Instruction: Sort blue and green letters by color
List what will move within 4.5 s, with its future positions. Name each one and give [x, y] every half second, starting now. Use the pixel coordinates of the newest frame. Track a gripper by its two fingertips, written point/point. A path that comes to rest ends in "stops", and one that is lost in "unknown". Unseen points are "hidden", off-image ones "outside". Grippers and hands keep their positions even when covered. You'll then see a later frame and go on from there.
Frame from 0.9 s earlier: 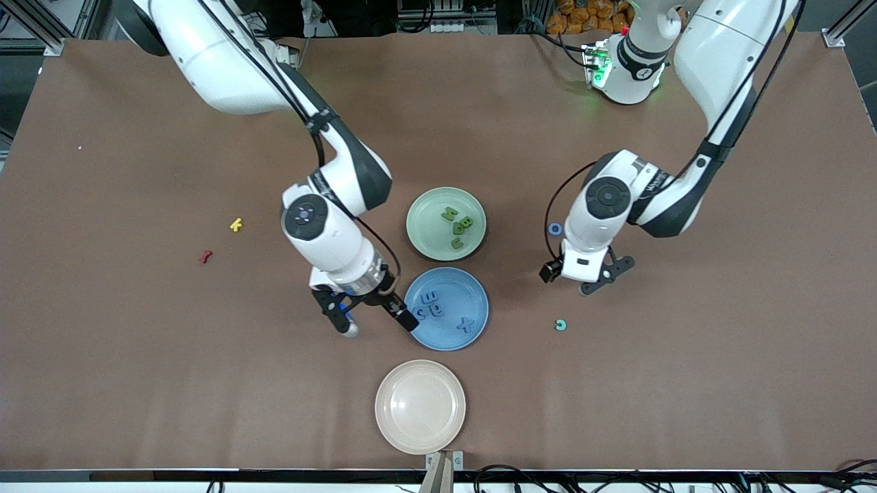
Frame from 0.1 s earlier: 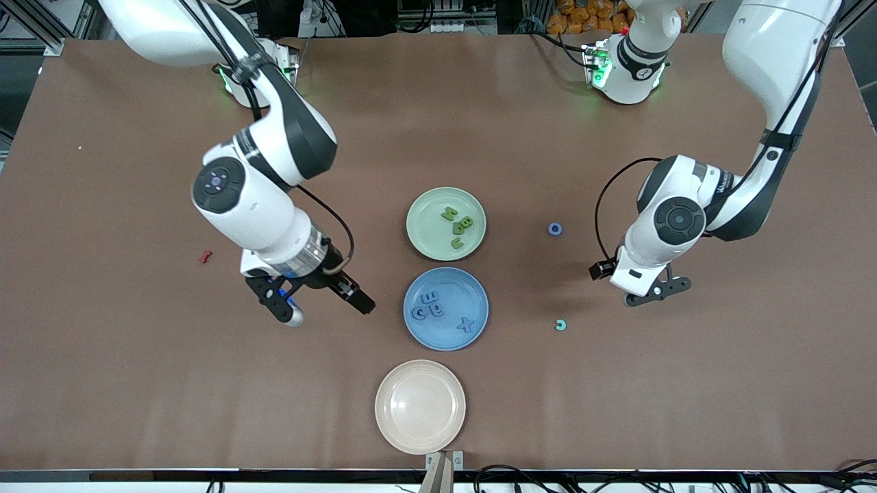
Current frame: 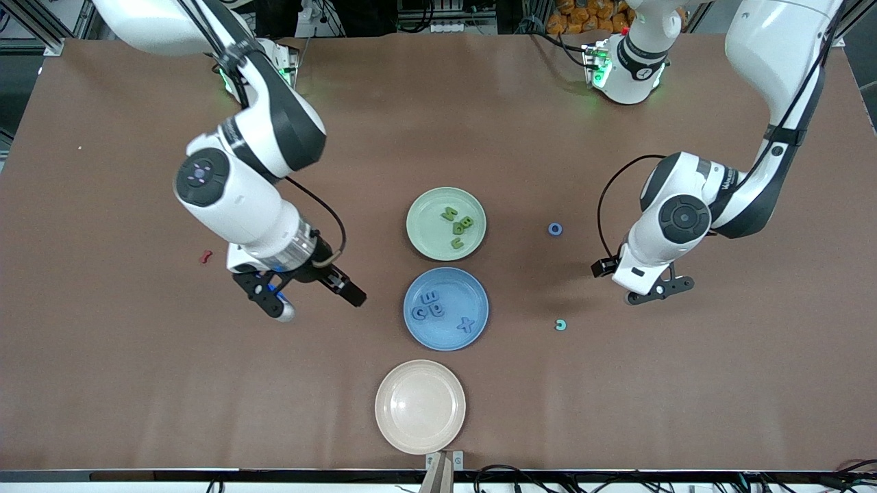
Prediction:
robot's left gripper: [603, 274]/[641, 262] [618, 245]/[658, 240] [636, 227]/[676, 222] [665, 227]/[712, 225] [701, 211]/[755, 209] [721, 199]/[780, 199] stops
robot's right gripper: [331, 276]/[361, 301] [261, 244]/[299, 263] [187, 223]/[233, 234] [141, 216]/[192, 220] [92, 199]/[147, 199] [66, 196]/[124, 194] [56, 189]/[115, 187] [45, 187]/[104, 187] stops

